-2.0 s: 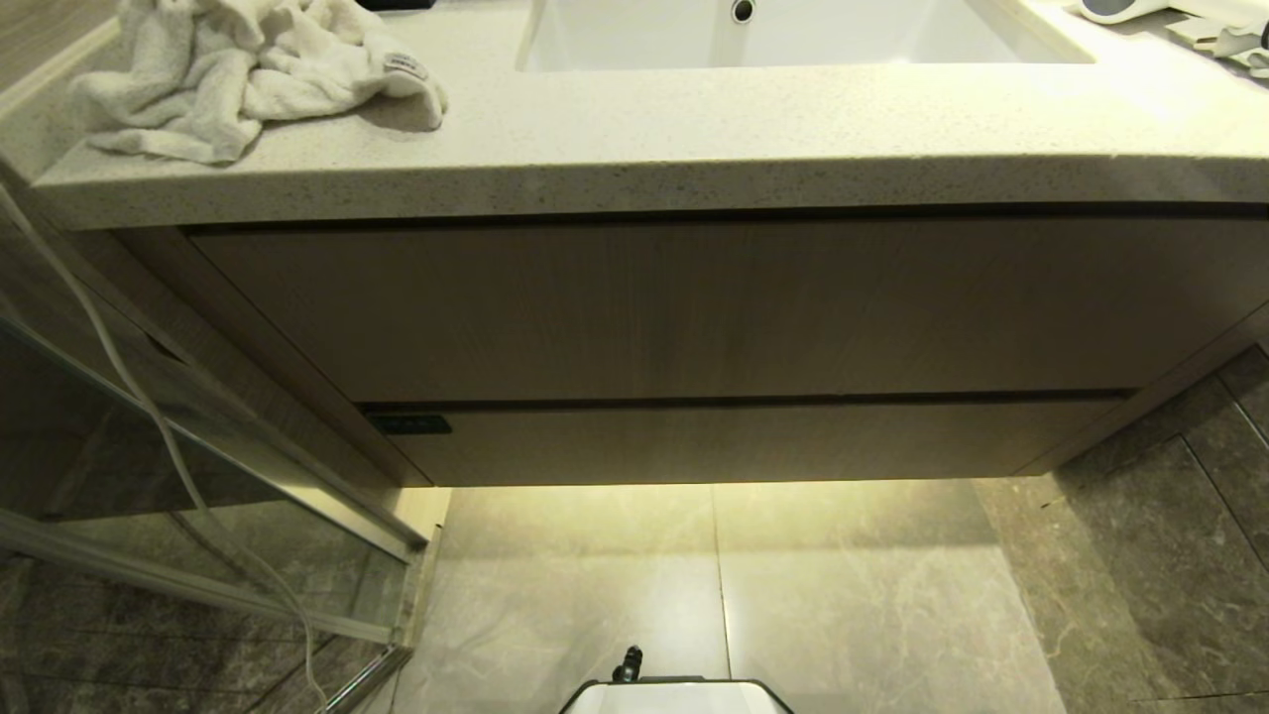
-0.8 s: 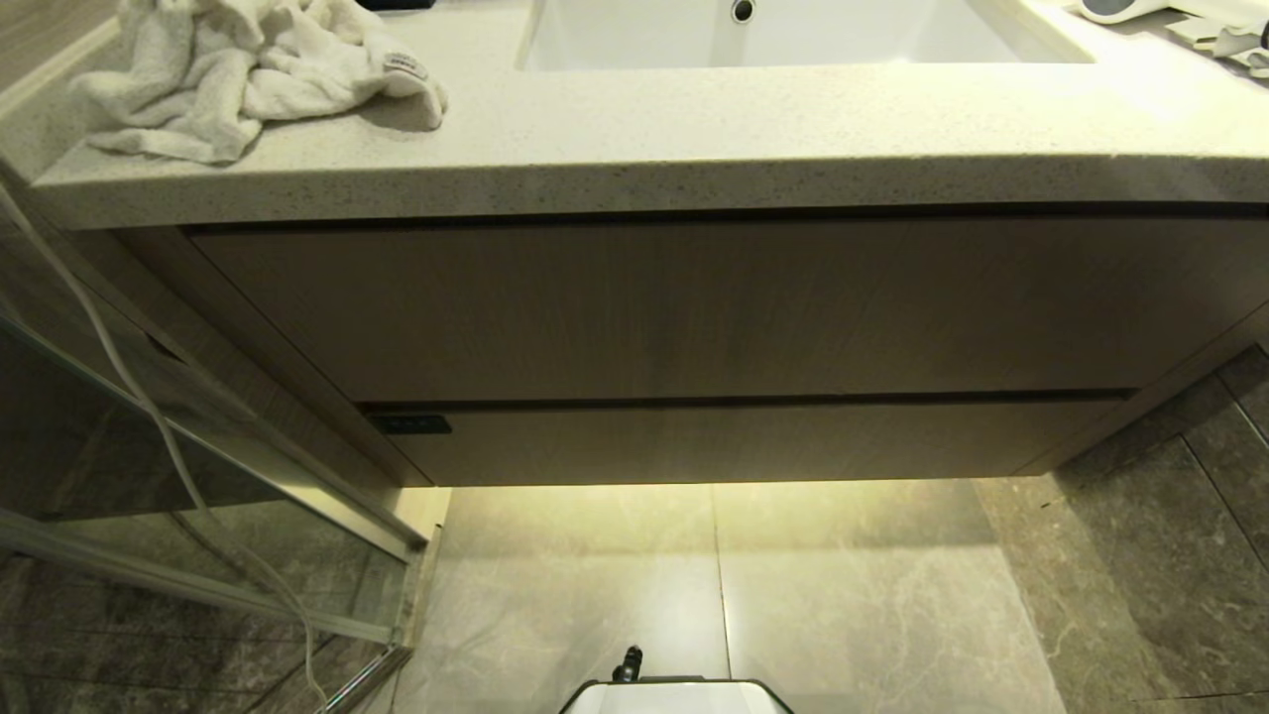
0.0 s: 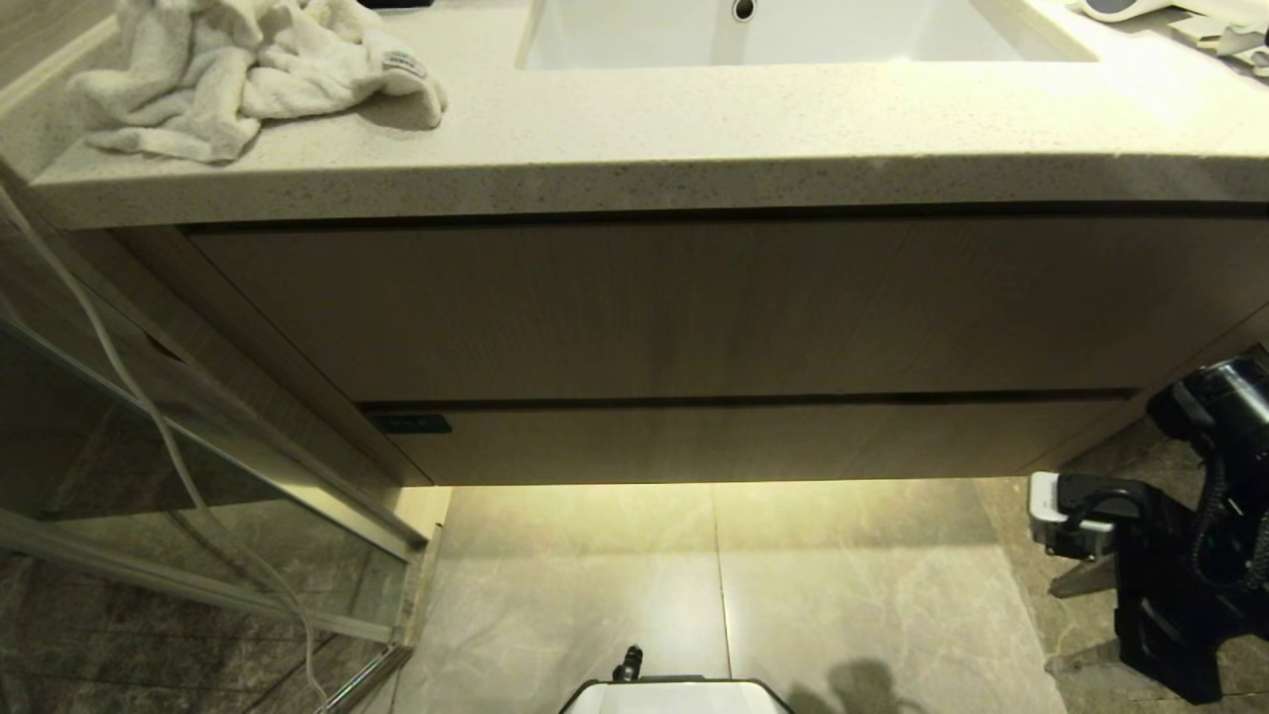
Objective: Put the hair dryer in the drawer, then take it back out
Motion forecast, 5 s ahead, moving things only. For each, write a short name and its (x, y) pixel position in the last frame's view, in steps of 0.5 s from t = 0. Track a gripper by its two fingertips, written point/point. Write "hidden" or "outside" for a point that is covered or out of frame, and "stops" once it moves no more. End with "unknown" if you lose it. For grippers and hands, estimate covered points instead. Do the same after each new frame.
wide wooden drawer: (744, 438) (744, 438) (744, 438) (744, 438) (744, 438) (744, 438) (744, 438) (744, 443) (745, 453) (751, 493) (750, 487)
robot's right gripper: (1049, 684)/(1048, 601) (942, 620)/(947, 524) (858, 546)/(873, 457) (829, 527)/(847, 443) (814, 501)/(837, 423) (810, 487)/(835, 411) (802, 472)/(829, 400) (795, 474)/(822, 407) (849, 533)/(868, 460) (872, 566)/(888, 487) (933, 622)/(941, 526)

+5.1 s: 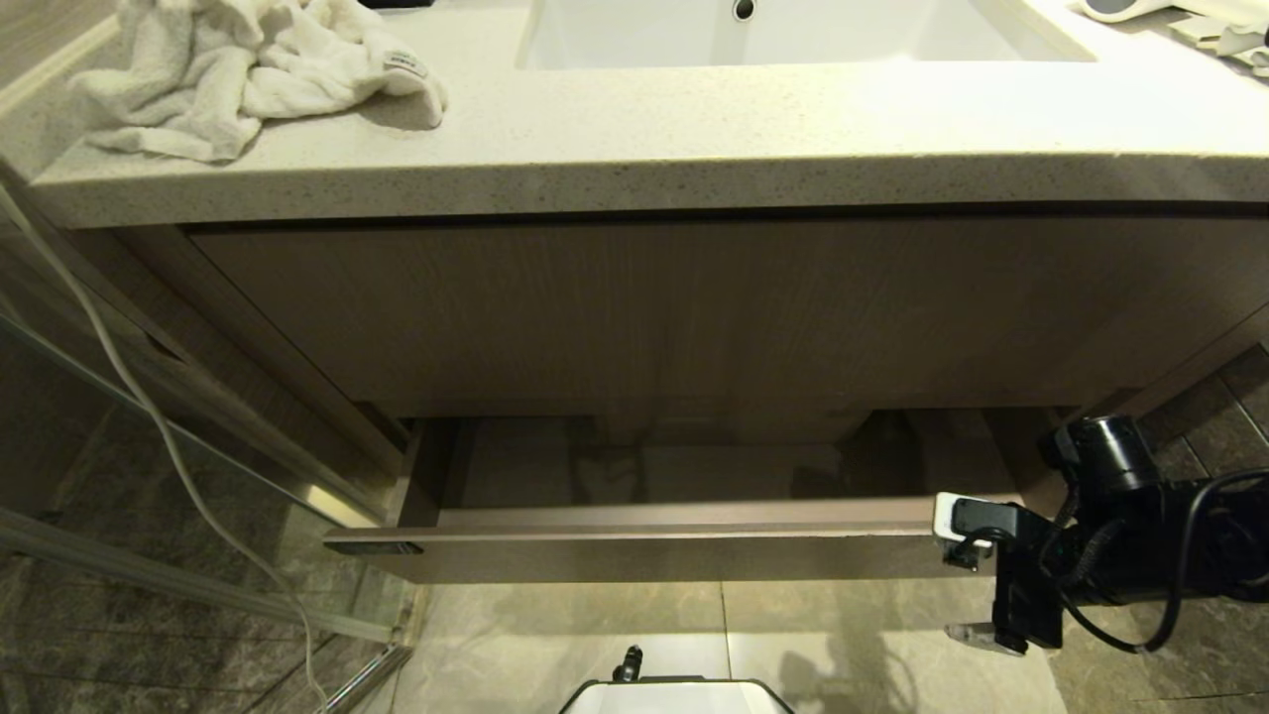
wide wooden drawer: (749, 486) (751, 495) (752, 504) (754, 513) (757, 534) (757, 534) (758, 535) (759, 537) (753, 549) (744, 562) (735, 572)
white hair dryer: (1184, 12) (1184, 12) (1184, 12) (1184, 12) (1184, 12) (1184, 12) (1185, 19) (1187, 26) (1157, 85) (1117, 158) (1082, 208)
robot's right gripper: (948, 637)/(955, 536) (991, 609)/(1029, 516) (1076, 576)/(1118, 536) (1239, 614)/(1242, 613) outside outside stops

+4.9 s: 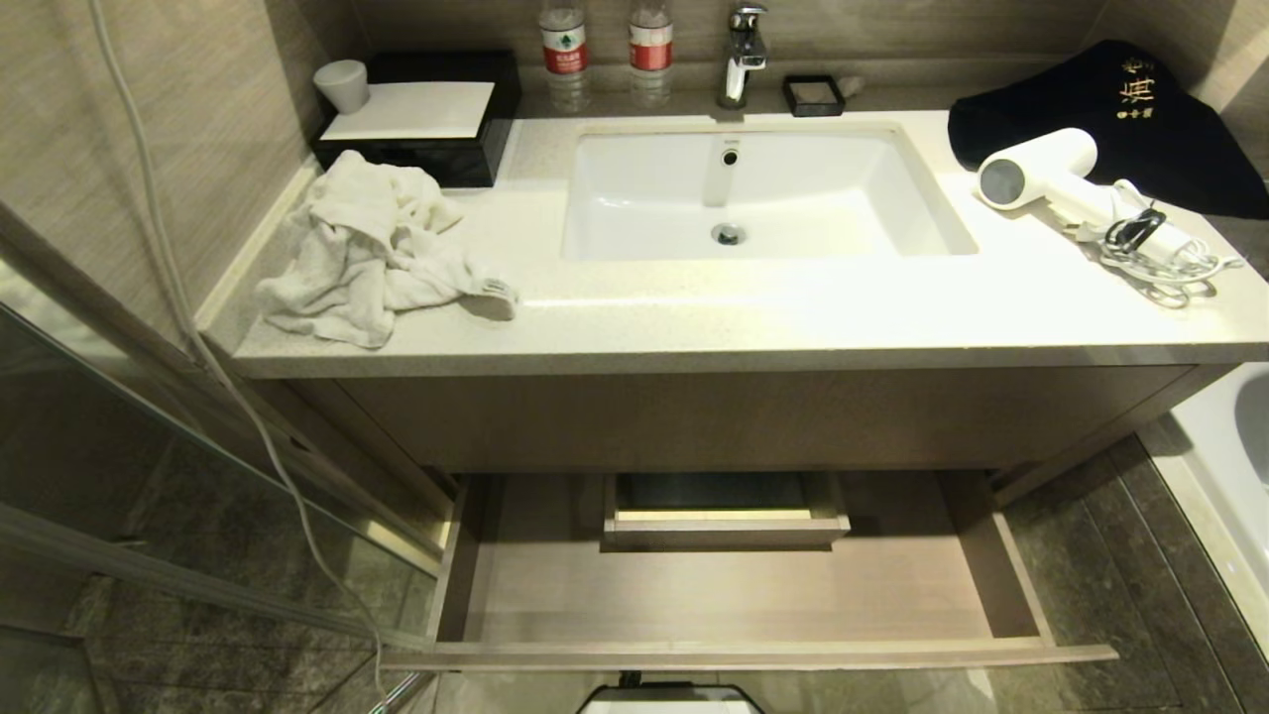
wide wooden drawer: (736, 571) (733, 576) (728, 579) (729, 587) (732, 611) (732, 658) (733, 699) (735, 712) stops
white hair dryer: (1085, 204) (1065, 230) (1047, 250) (1047, 260) (1068, 283) (1101, 331) (1141, 383) (1165, 410) stops
robot's right gripper: outside outside outside outside outside outside outside outside outside outside (1241, 395)/(1245, 394)

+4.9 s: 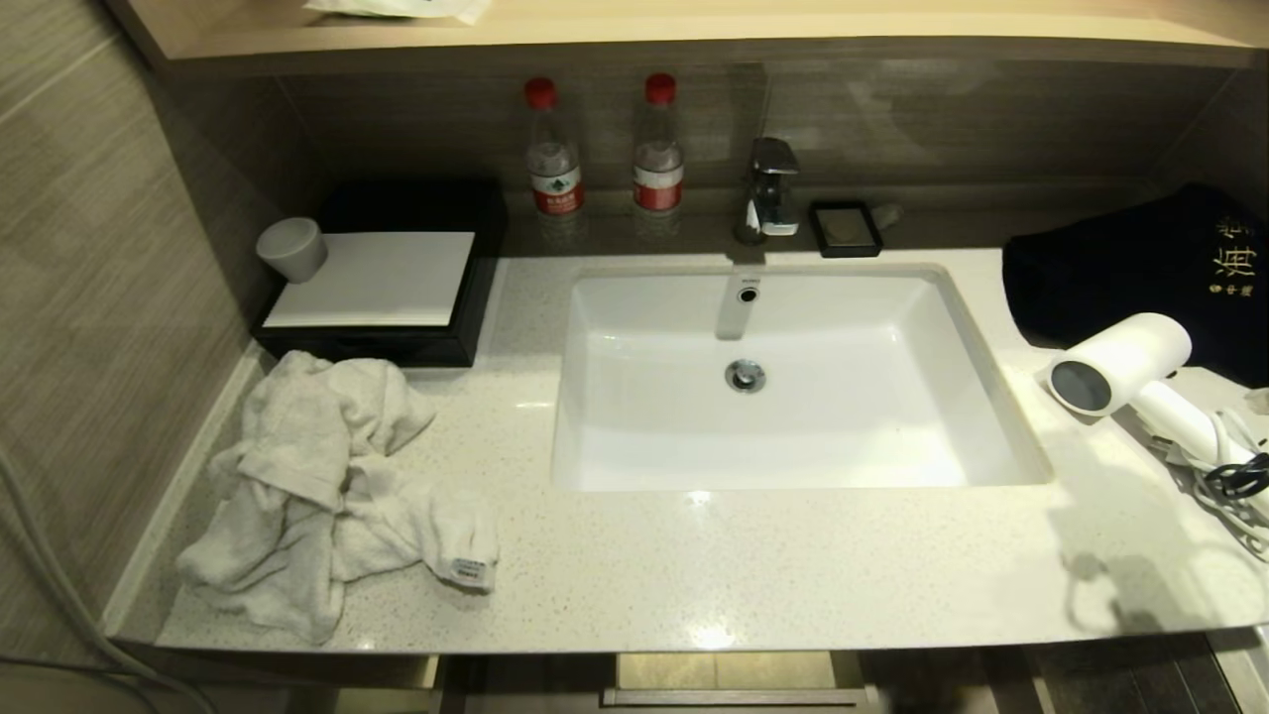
wide wooden drawer: (736, 712) (736, 712) (736, 712) (736, 712) (736, 712) (736, 712) (736, 712) (733, 699) (732, 652) (732, 607) (730, 579)
white hair dryer: (1172, 409) (1172, 409) (1172, 409) (1172, 409) (1184, 389) (1202, 359) (1219, 329) (1244, 326) (1249, 346) (1249, 394) (1244, 440)
robot's right gripper: (1263, 404)/(1266, 404) (1189, 402)/(1237, 388) (1156, 410)/(1215, 384) (1140, 415)/(1200, 383) (1131, 421)/(1166, 401) (1143, 413)/(1164, 402) (1190, 364)/(1215, 349) (1212, 360)/(1239, 344) (1220, 381)/(1249, 365) (1217, 429)/(1248, 412) (1218, 469)/(1249, 450)

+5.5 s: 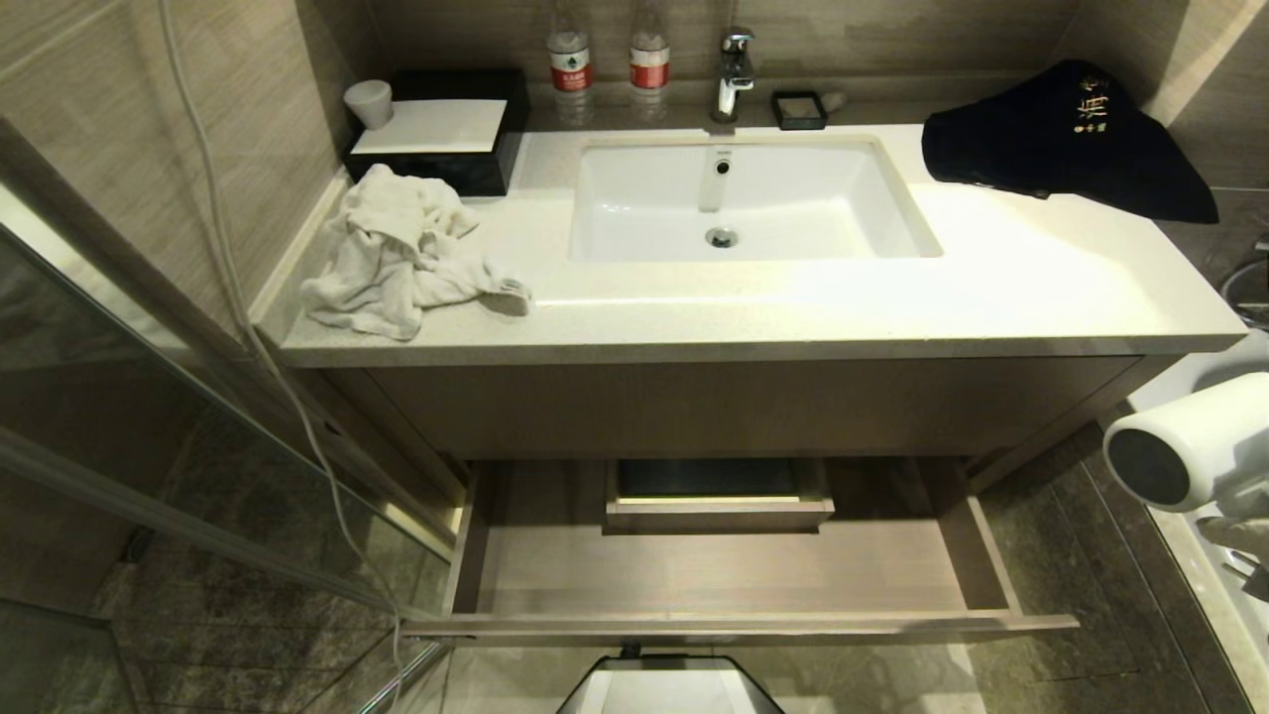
wide wooden drawer: (728, 549) (732, 545) (736, 541) (743, 529) (751, 518) (755, 520) (758, 532) (760, 540) stops
white hair dryer: (1239, 490) (1237, 518) (1235, 526) (1235, 528) (1235, 529) (1231, 524) (1216, 509) (1190, 500) (1162, 496) (1118, 507) (1079, 496)
robot's right gripper: (1210, 531)/(1243, 513) (1212, 564)/(1246, 546) (1208, 574)/(1242, 556) (1208, 577)/(1242, 560) (1208, 579)/(1242, 562) (1208, 571)/(1242, 554) (1197, 555)/(1230, 540) (1152, 509)/(1180, 497) (1110, 498)/(1131, 484) (1077, 515)/(1093, 500) (1037, 500)/(1051, 486)

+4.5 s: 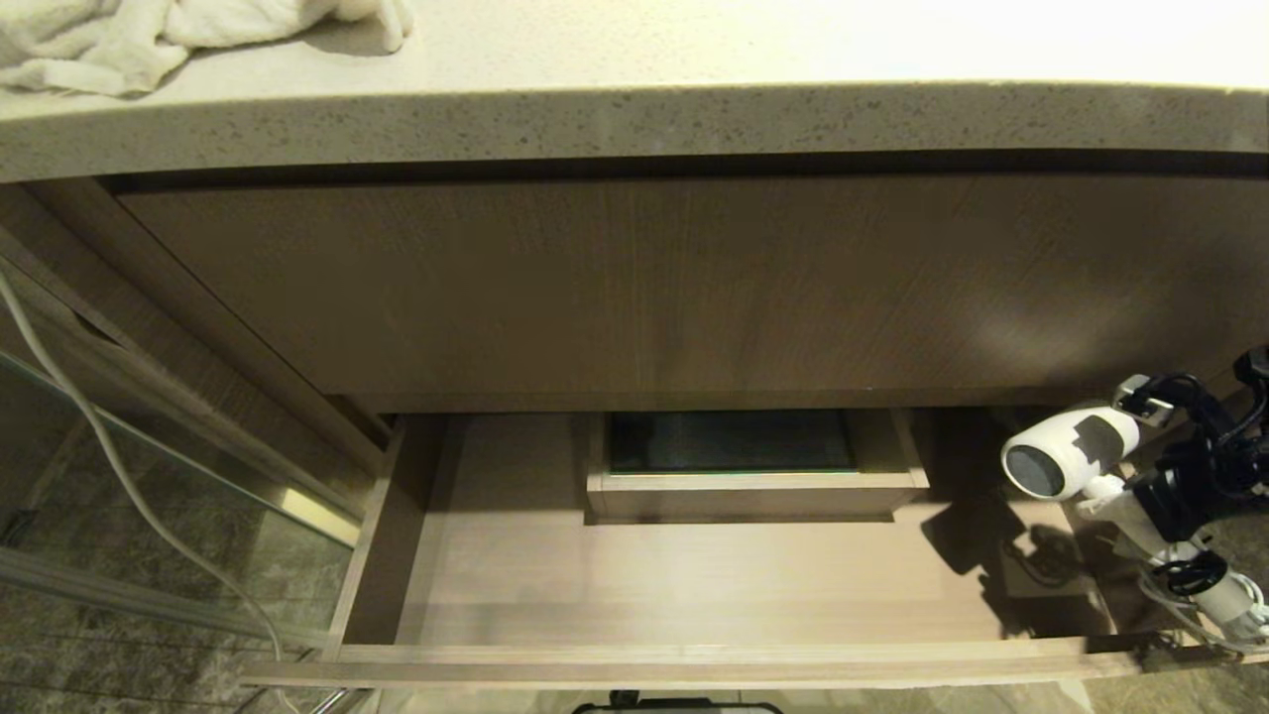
wide wooden drawer: (761, 543) (761, 543) (761, 543) (761, 543) (761, 543) (761, 543) (761, 543) (761, 540) (761, 518) (761, 471) (761, 442)
white hair dryer: (1120, 508) (1081, 497) (993, 483) (956, 478) (956, 478) (956, 478) (956, 478) (954, 474) (952, 470) hidden hidden
robot's right gripper: (1079, 515)/(1095, 500) (1041, 501)/(1054, 487) (1008, 497)/(1027, 478) (1036, 508)/(1069, 476) (1158, 536)/(1187, 521) outside outside outside (1176, 596)/(1178, 596) (1141, 430)/(1143, 429) (1185, 483)/(1188, 482)

